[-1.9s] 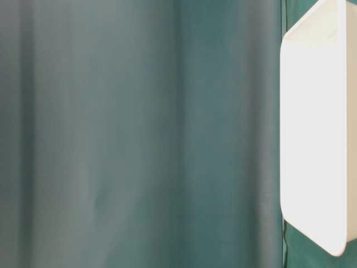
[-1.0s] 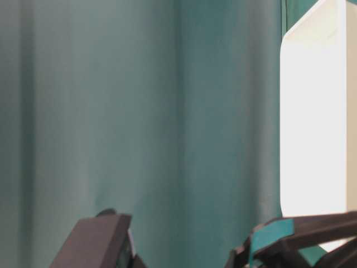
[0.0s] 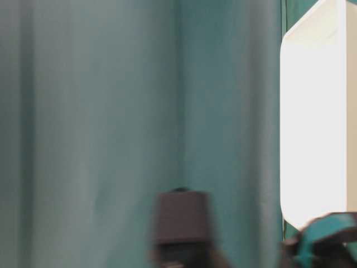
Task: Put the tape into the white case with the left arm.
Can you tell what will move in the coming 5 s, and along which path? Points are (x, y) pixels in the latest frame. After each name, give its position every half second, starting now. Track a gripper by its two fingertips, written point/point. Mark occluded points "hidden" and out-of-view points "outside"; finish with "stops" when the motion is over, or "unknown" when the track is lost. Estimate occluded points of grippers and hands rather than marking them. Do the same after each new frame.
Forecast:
black tape roll: hidden hidden hidden hidden (339, 208) (283, 154) (296, 127) (297, 127) (330, 128) (336, 128) (336, 128)
robot's left gripper: outside outside outside outside (313, 194)/(322, 202) (261, 149)/(266, 149) (277, 127)/(283, 125) (278, 128)/(285, 125) (272, 140)/(294, 133) (240, 183)/(259, 192) (242, 250)/outside

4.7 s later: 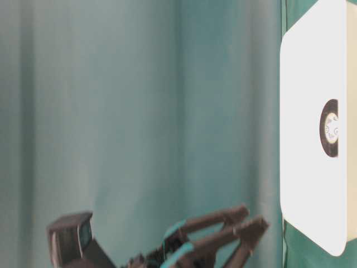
robot's left gripper: (240, 207)/(258, 222) outside outside outside outside outside (287, 209)/(319, 243) (315, 150)/outside (338, 115)/outside outside outside

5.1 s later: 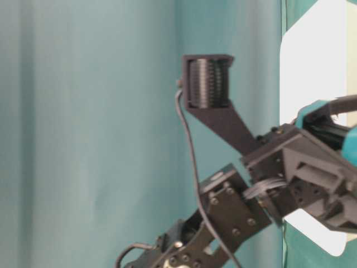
blue tape roll: hidden hidden hidden (343, 99) (324, 80) (305, 62) (311, 57) (321, 56) (328, 56) (329, 57) (331, 58)
robot's left gripper: outside outside outside (348, 94)/outside (309, 94)/(321, 96) (303, 56)/(314, 55) (304, 40)/(315, 37) (297, 46)/(333, 38) (282, 67)/(314, 66) (258, 130)/(285, 142) (253, 194)/(278, 218)

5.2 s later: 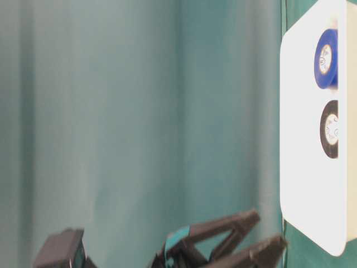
robot's left gripper: (249, 213)/(274, 242) (250, 243)/outside (262, 251)/outside outside outside outside outside outside outside outside (317, 259)/outside

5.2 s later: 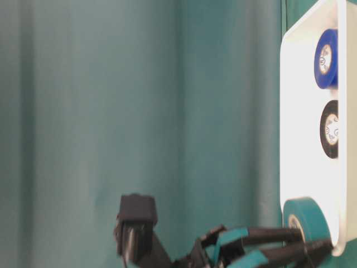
green tape roll: (307, 231) (302, 195) (308, 187) (325, 189) (335, 190) stops
robot's left gripper: (312, 234)/(322, 243) (306, 192)/(315, 197) (314, 184)/(322, 187) (301, 177)/(333, 190) (293, 194)/(323, 211) (264, 261)/outside outside outside outside outside outside

